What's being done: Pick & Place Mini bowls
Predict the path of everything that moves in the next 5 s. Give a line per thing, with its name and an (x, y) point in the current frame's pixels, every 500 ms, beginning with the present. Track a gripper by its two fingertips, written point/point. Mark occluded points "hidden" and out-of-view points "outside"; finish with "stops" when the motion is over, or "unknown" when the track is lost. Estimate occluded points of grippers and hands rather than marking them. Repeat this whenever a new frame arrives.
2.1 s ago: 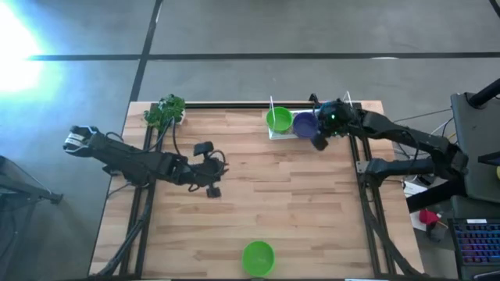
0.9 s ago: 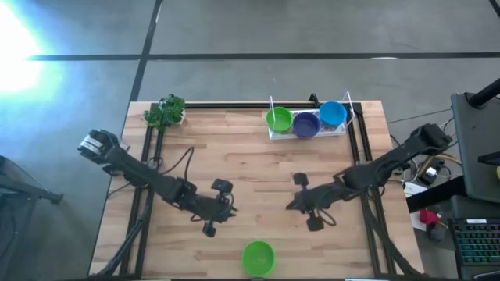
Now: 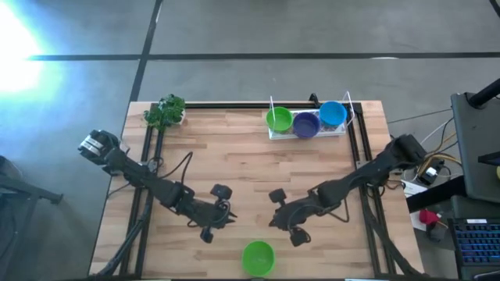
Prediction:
green mini bowl: (258, 258) (258, 258) (258, 258) (258, 258) (258, 258) (260, 259) (266, 256) (273, 232) (278, 186) (285, 135) (293, 115)
robot's left gripper: (236, 217)/(235, 221) (235, 224)/(234, 228) (234, 227)/(232, 231) (234, 227)/(232, 231) (234, 227)/(232, 231) (234, 227)/(232, 231) (234, 227)/(232, 231) (233, 227)/(232, 231) (234, 223)/(233, 227) (237, 203)/(237, 207) (234, 185)/(235, 188)
robot's right gripper: (270, 225)/(270, 225) (266, 236)/(266, 236) (265, 239)/(265, 239) (265, 241)/(264, 238) (262, 245)/(260, 239) (263, 245)/(261, 240) (262, 243)/(261, 243) (269, 222)/(269, 222) (279, 173)/(279, 173) (291, 124)/(291, 124) (305, 97)/(305, 97)

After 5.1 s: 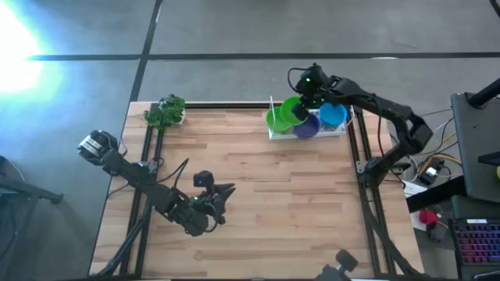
green mini bowl: (295, 111) (288, 113) (282, 116) (280, 117) stops
robot's left gripper: (233, 184)/(234, 187) (233, 181)/(234, 185) (231, 178)/(233, 181) (231, 178)/(233, 181) (231, 178)/(233, 181) (231, 178)/(233, 181) (230, 177)/(232, 180) (218, 163)/(219, 165) (208, 160)/(208, 160) (199, 157)/(199, 157) (187, 151)/(187, 151)
robot's right gripper: (302, 100)/(302, 100) (289, 104)/(289, 104) (285, 105)/(285, 105) (284, 107)/(286, 104) (288, 104)/(289, 102) (287, 108)/(287, 108) (292, 108)/(292, 108) (294, 127)/(294, 127) (314, 150)/(314, 150) (327, 154)/(327, 154) (336, 154)/(336, 154)

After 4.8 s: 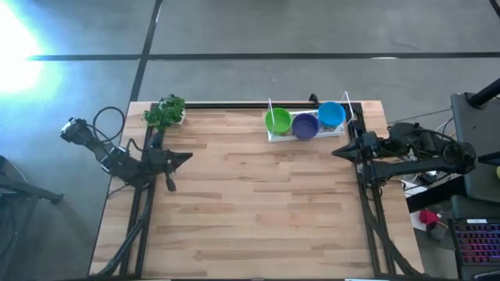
robot's left gripper: (192, 153)/(192, 153) (179, 146)/(179, 146) (178, 146)/(178, 146) (178, 148)/(178, 148) (180, 151)/(180, 151) (188, 163)/(188, 163) (192, 169)/(192, 169) (193, 183)/(193, 183) stops
robot's right gripper: (332, 154)/(332, 154) (343, 153)/(343, 153) (356, 151)/(356, 151) (357, 151)/(357, 151) (347, 153)/(347, 153) (330, 161)/(330, 161) (319, 167)/(319, 167) stops

